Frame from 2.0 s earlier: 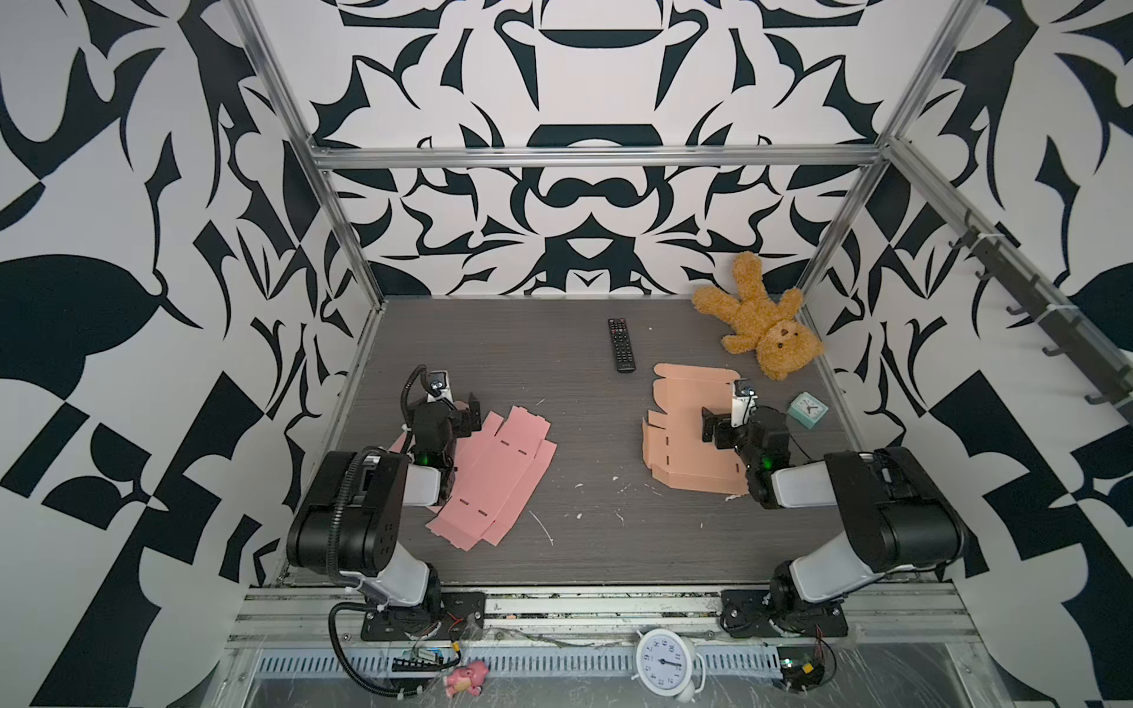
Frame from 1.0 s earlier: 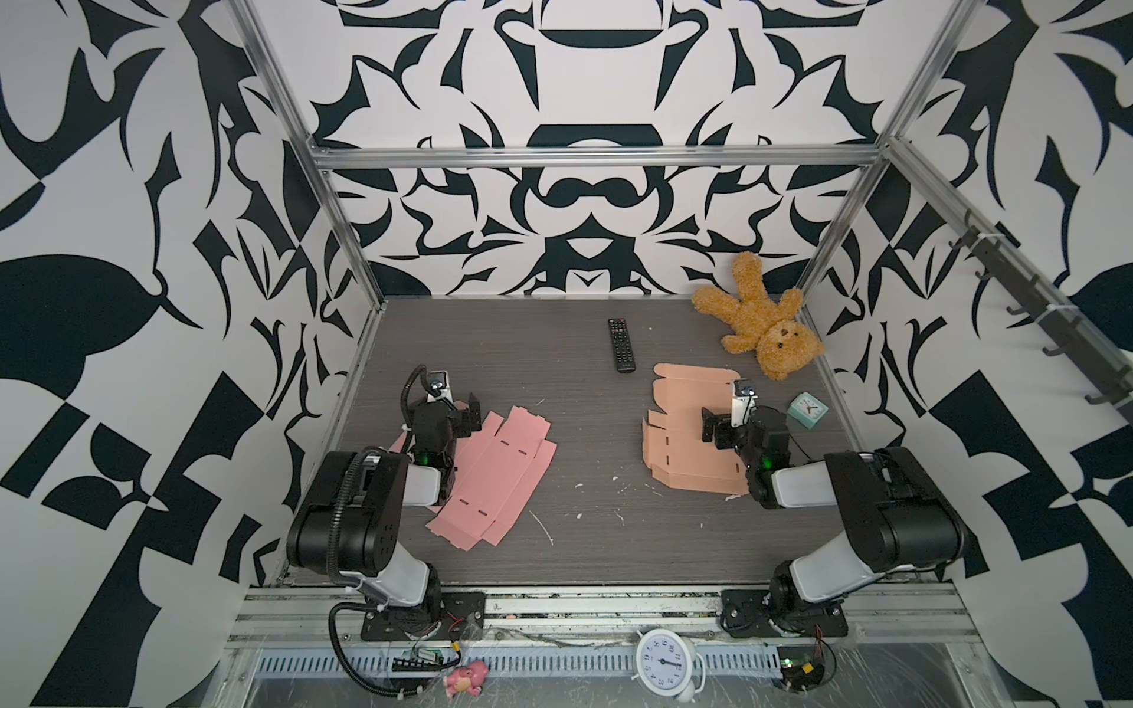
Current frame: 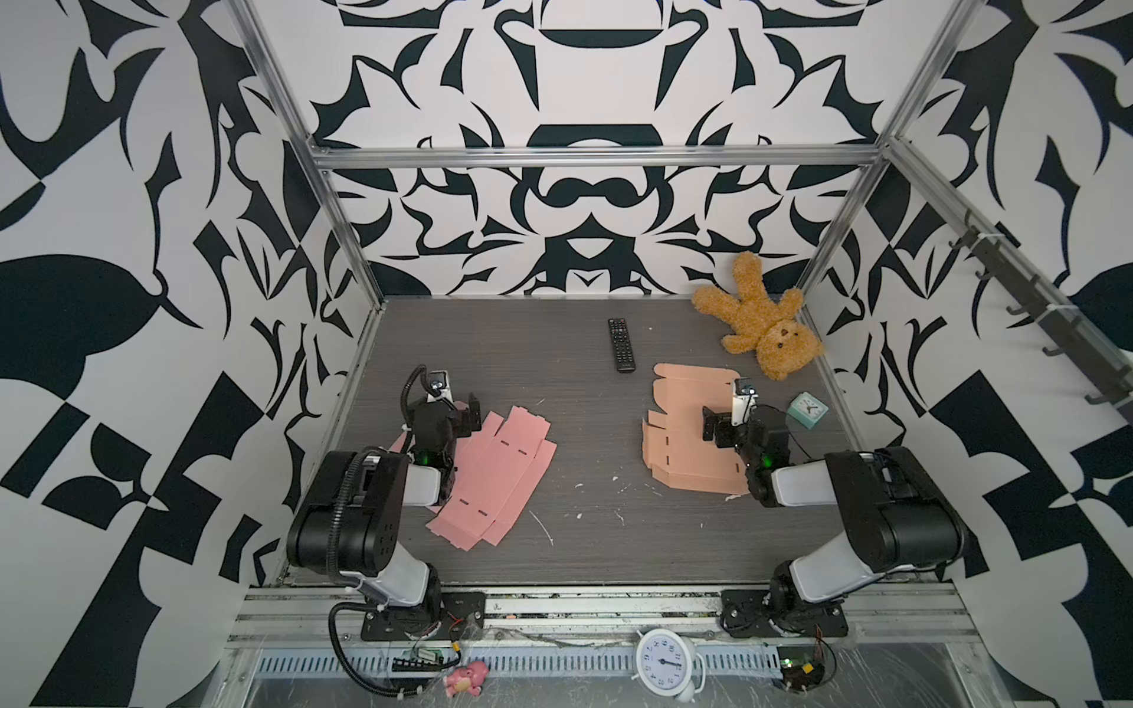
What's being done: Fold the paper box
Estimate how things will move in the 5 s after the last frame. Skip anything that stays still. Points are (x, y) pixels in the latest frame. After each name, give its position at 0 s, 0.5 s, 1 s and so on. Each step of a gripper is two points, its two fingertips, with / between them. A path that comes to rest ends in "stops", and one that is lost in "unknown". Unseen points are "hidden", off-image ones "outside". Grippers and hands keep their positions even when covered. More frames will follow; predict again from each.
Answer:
robot's left gripper: (424, 398)/(468, 395) (425, 398)/(469, 395) (422, 394)/(467, 391) (442, 375)/(486, 373) (481, 411)/(514, 398) (492, 421)/(522, 406) (498, 427)/(526, 413) (502, 424)/(528, 410) stops
robot's right gripper: (706, 409)/(748, 406) (706, 409)/(749, 406) (707, 406)/(749, 403) (710, 395)/(755, 393) (664, 381)/(710, 381) (605, 420)/(647, 416) (563, 434)/(592, 433) (551, 447)/(570, 447) (546, 452)/(561, 453) (540, 451)/(548, 452) (539, 449)/(542, 450)

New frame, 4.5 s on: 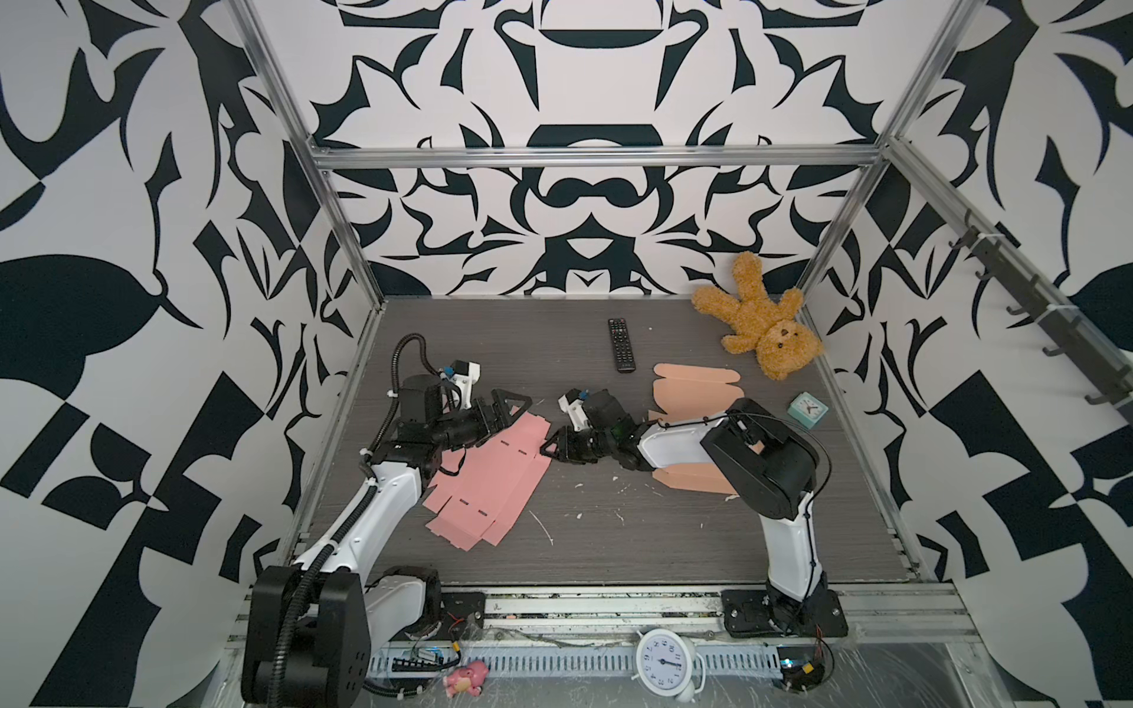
pink paper box: (482, 473) (485, 474) (489, 476) (509, 465) (526, 454) (529, 455) stops
robot's left gripper: (507, 416)/(530, 401) (507, 419)/(530, 403) (506, 420)/(529, 404) (498, 432)/(524, 417) (489, 447)/(519, 431) (485, 463)/(517, 445) (482, 479)/(514, 459) (488, 485)/(522, 466) (498, 493)/(532, 475) (511, 500)/(545, 486) (527, 503)/(561, 493)
robot's right gripper: (540, 451)/(548, 452) (539, 449)/(542, 450) (543, 450)/(544, 450) (579, 438)/(580, 438) (586, 424)/(589, 423) (589, 414)/(608, 411) (586, 440)/(608, 433) (596, 447)/(618, 440) (597, 454)/(619, 449) (593, 454)/(616, 448) (587, 456)/(609, 451)

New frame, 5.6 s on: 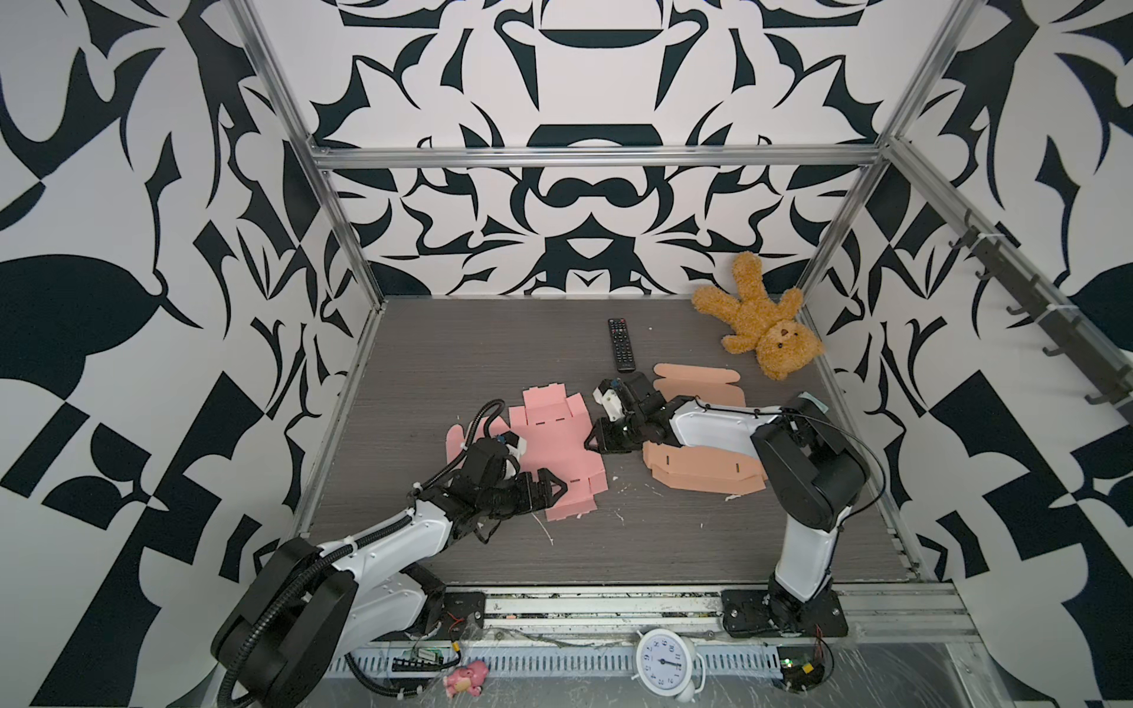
pink paper box: (531, 457) (524, 455) (531, 458) (536, 458) (536, 451) (535, 451) (533, 452) (534, 455) (545, 461) (566, 469) (565, 474)
robot's left gripper: (533, 498)/(566, 489) (535, 498)/(567, 489) (534, 499)/(566, 492) (523, 486)/(555, 477) (519, 479)/(550, 471) (501, 475)/(527, 458) (508, 467)/(533, 451) (510, 466)/(533, 451) (516, 451)/(540, 441) (521, 440)/(539, 434) (526, 431)/(533, 429)
robot's right gripper: (585, 446)/(595, 446) (585, 445)/(587, 445) (590, 448)/(590, 448) (596, 449)/(599, 449) (586, 447)/(602, 448) (583, 443)/(596, 445) (584, 444)/(591, 445) (586, 446)/(587, 446) (603, 428)/(603, 427) (620, 435)/(621, 434) (613, 436)/(613, 435)

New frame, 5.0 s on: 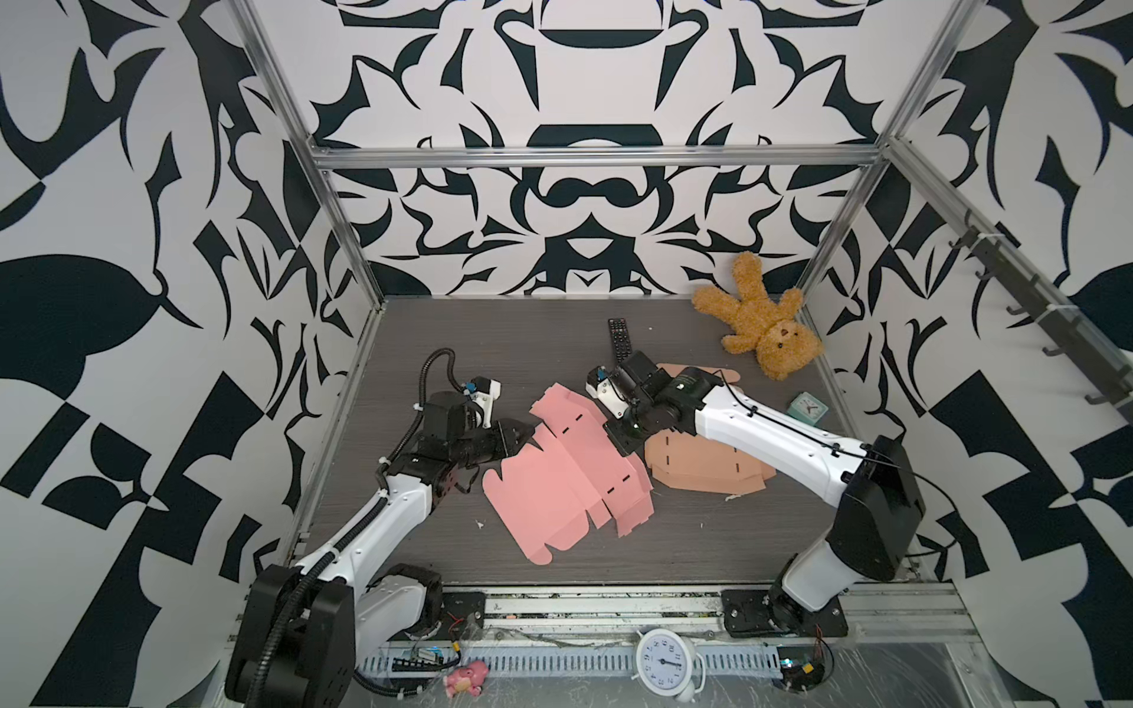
robot's left gripper: (526, 431)/(533, 429) (531, 418)/(531, 417) (526, 423)/(527, 423) (533, 422)/(533, 421) (543, 436)/(544, 436) (548, 441)/(549, 441) (552, 412)/(552, 412) (548, 401)/(549, 401) (556, 403)/(556, 403) (564, 415)/(564, 415) (561, 423)/(562, 423)

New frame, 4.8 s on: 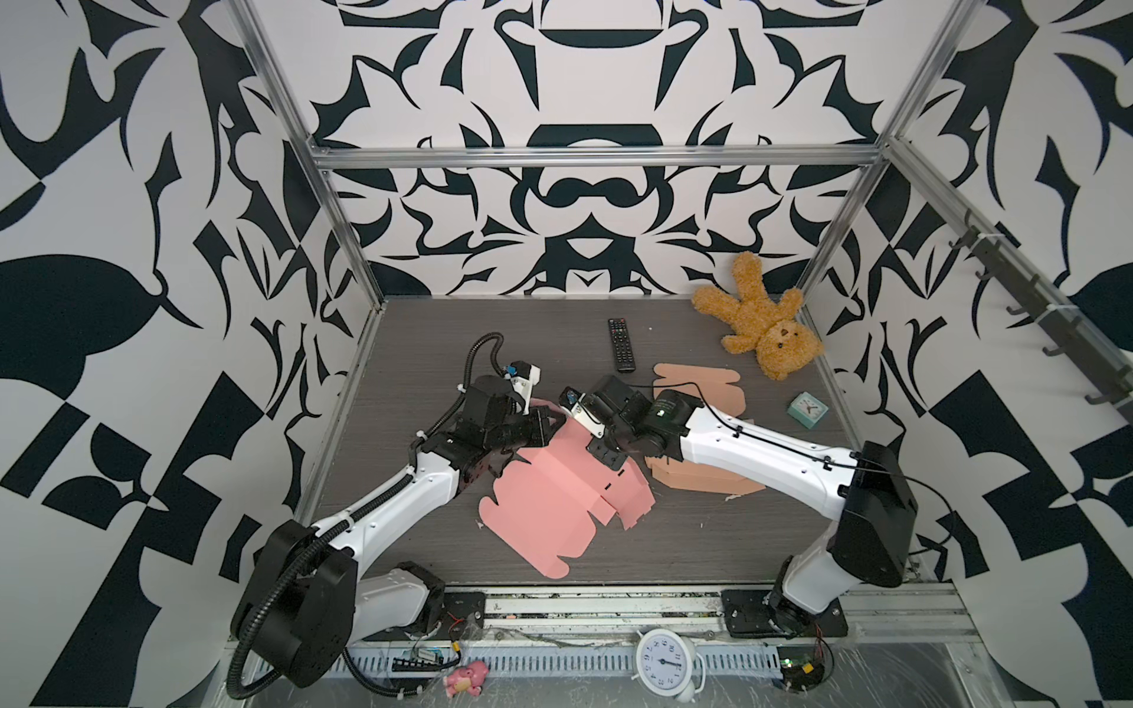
pink paper box: (565, 492) (578, 492) (584, 490) (584, 490) (584, 491) (583, 492) (585, 496) (589, 497) stops
robot's left gripper: (564, 419)/(565, 419) (542, 413)/(543, 413) (510, 406)/(510, 406) (528, 415)/(528, 414) (533, 428)/(533, 428) (533, 431)/(534, 431) (532, 445)/(532, 444) (535, 460)/(539, 458) (532, 477)/(543, 475) (536, 470)/(551, 470) (539, 466)/(556, 469)

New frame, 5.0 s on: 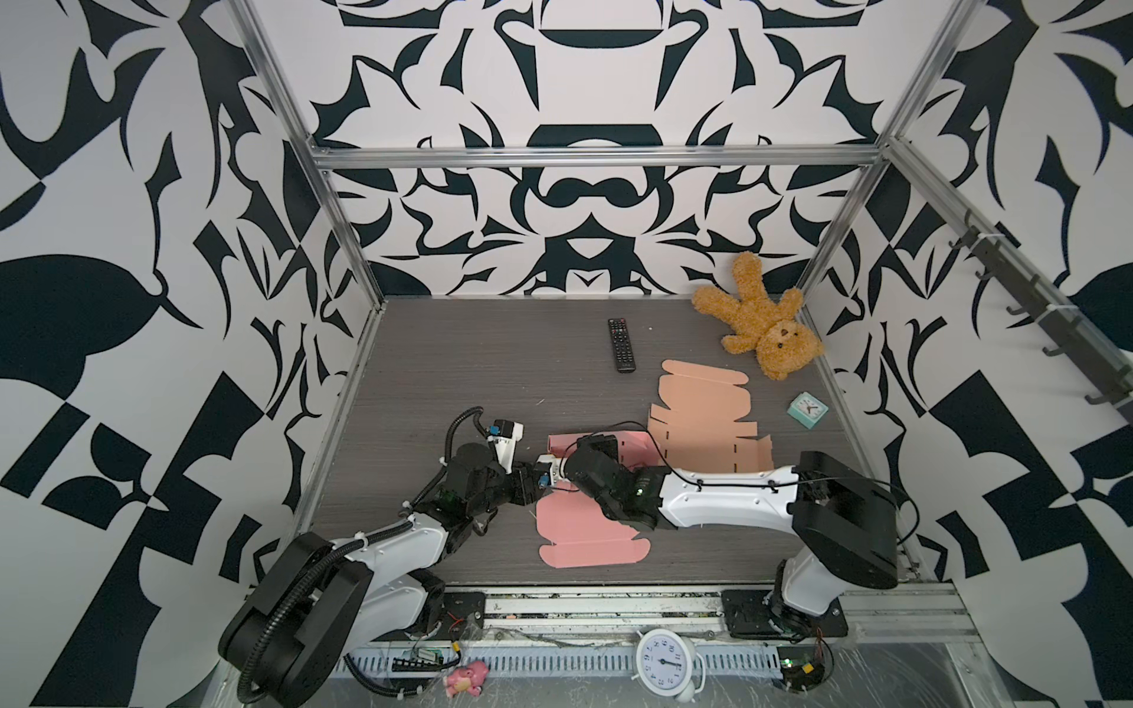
pink paper box: (595, 499) (596, 499) (593, 496) (588, 483) (587, 474) (586, 471) (587, 473) (588, 468) stops
robot's left gripper: (539, 466)/(556, 469) (532, 464)/(552, 467) (527, 465)/(547, 470) (522, 451)/(543, 455) (524, 442)/(543, 445) stops
robot's right gripper: (586, 439)/(586, 438) (587, 439)/(587, 439) (585, 438)/(585, 438) (575, 420)/(575, 420) (573, 412)/(573, 412) (571, 414)/(571, 414) (575, 418)/(575, 417) (580, 416)/(580, 416) (587, 409)/(587, 409) (581, 410)/(581, 409) (570, 405)/(570, 405)

